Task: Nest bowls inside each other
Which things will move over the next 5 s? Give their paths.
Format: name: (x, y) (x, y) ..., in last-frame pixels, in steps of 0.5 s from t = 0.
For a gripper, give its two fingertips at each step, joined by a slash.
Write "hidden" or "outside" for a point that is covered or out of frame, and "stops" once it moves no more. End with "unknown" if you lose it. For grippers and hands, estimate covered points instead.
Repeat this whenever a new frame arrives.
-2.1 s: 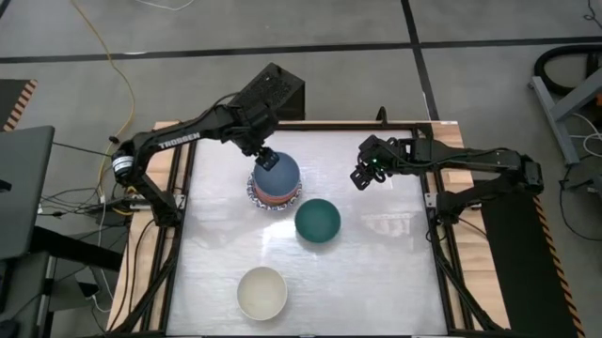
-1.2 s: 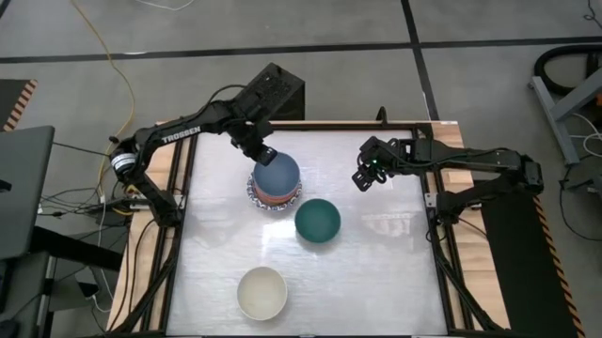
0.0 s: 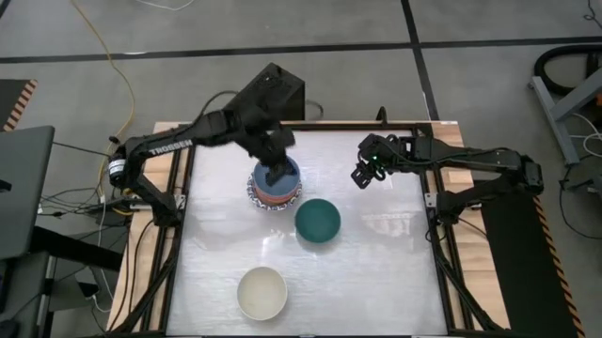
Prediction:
green bowl: (318, 221) (318, 221) (318, 221) (316, 221) (311, 211) (303, 186) (295, 160) (274, 142) (232, 135) (245, 137) (257, 139)
robot's left gripper: (296, 172)/(296, 173) (310, 211)/(306, 222) (312, 232)/(306, 242) (304, 228)/(300, 238) (301, 233)/(301, 235) (314, 240)/(314, 240) (309, 210)/(309, 210) (272, 163)/(272, 163) (246, 158)/(246, 158) (266, 160)/(266, 160) (273, 161)/(273, 161)
robot's right gripper: (356, 165)/(365, 156) (356, 162)/(365, 153) (356, 165)/(365, 155) (357, 165)/(365, 155) (358, 166)/(367, 156) (363, 166)/(371, 156) (375, 153)/(385, 145) (375, 153)/(385, 145) (372, 151)/(383, 143) stops

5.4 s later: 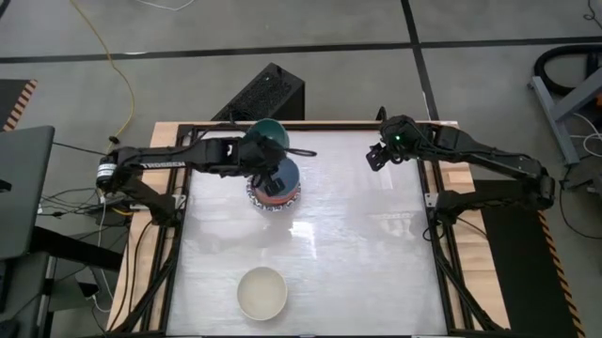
green bowl: (267, 140) (276, 159) (278, 167) (280, 172) stops
robot's left gripper: (280, 163)/(280, 163) (280, 183)/(280, 183) (281, 194)/(281, 194) (280, 197)/(280, 197) (276, 197)/(276, 197) (275, 194)/(274, 202) (277, 190)/(276, 201) (280, 166)/(280, 175) (280, 182)/(280, 182) (276, 191)/(276, 191) (279, 185)/(279, 185)

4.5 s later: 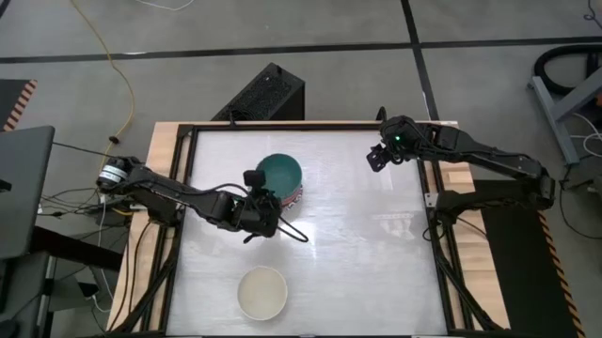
robot's left gripper: (276, 191)/(276, 191) (279, 185)/(279, 185) (271, 212)/(271, 212) (266, 227)/(266, 227) (265, 227)/(265, 227) (261, 227)/(261, 227) (241, 249)/(241, 252) (243, 257)/(245, 267) (248, 260)/(251, 270) (248, 267)/(251, 277) (245, 268)/(246, 270)
robot's right gripper: (370, 148)/(381, 141) (371, 149)/(381, 141) (370, 148)/(380, 140) (323, 170)/(327, 157) (299, 181)/(302, 169) (298, 179)/(301, 167) (315, 164)/(319, 151) (324, 160)/(328, 147) stops

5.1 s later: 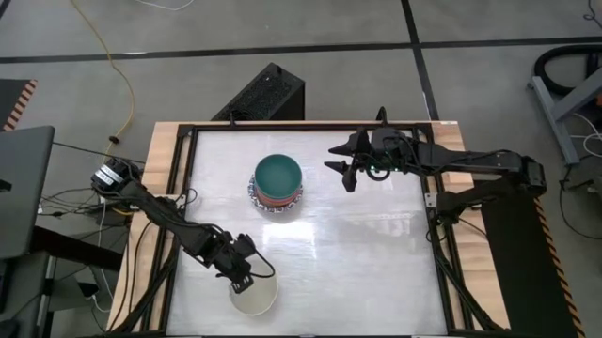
cream bowl: (253, 288) (264, 282) (268, 247) (282, 183) (277, 164) (281, 175) stops
robot's left gripper: (245, 268)/(246, 269) (254, 263)/(254, 263) (257, 225)/(257, 226) (266, 161)/(266, 161) (259, 149)/(259, 149) (266, 159)/(266, 159) (263, 157)/(263, 157) (260, 153)/(266, 161) (264, 141)/(271, 148) (272, 145)/(272, 145) (274, 154)/(274, 154)
robot's right gripper: (325, 163)/(330, 151) (325, 162)/(330, 150) (331, 154)/(338, 144) (333, 152)/(341, 143) stops

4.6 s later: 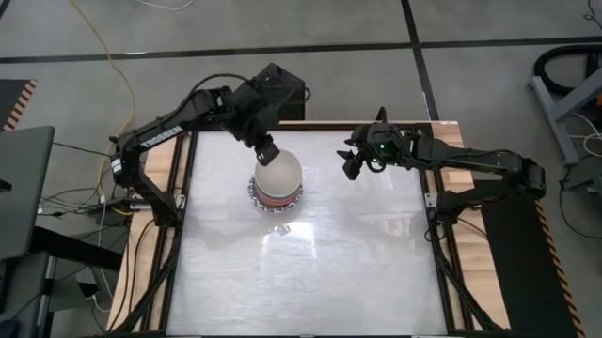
robot's left gripper: (276, 147)/(276, 147) (278, 155)/(278, 155) (271, 161)/(271, 161) (271, 165)/(271, 165) (267, 157)/(267, 157) (253, 150)/(253, 150) (248, 151)/(248, 151) (242, 134)/(242, 134) (218, 129)/(218, 129) (228, 147)/(228, 147) (221, 161)/(221, 161)
robot's right gripper: (337, 152)/(345, 142) (338, 152)/(346, 142) (340, 150)/(348, 140) (340, 148)/(348, 139) (316, 156)/(319, 144) (291, 187)/(291, 173) (288, 189)/(289, 176) (311, 151)/(313, 136) (378, 134)/(378, 122) (387, 165)/(384, 151) (396, 176)/(394, 162)

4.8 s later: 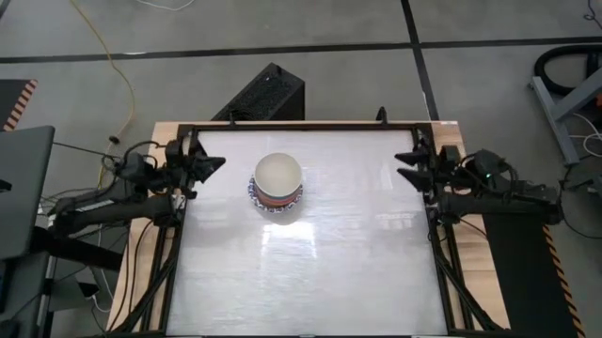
robot's left gripper: (225, 159)/(225, 159) (229, 173)/(229, 173) (235, 187)/(235, 187) (235, 199)/(235, 199) (238, 213)/(238, 213) (235, 226)/(235, 226) (237, 223)/(237, 223) (240, 207)/(240, 207) stops
robot's right gripper: (392, 170)/(389, 156) (394, 183)/(391, 170) (383, 189)/(381, 177) (382, 190)/(381, 177) (376, 196)/(376, 182) stops

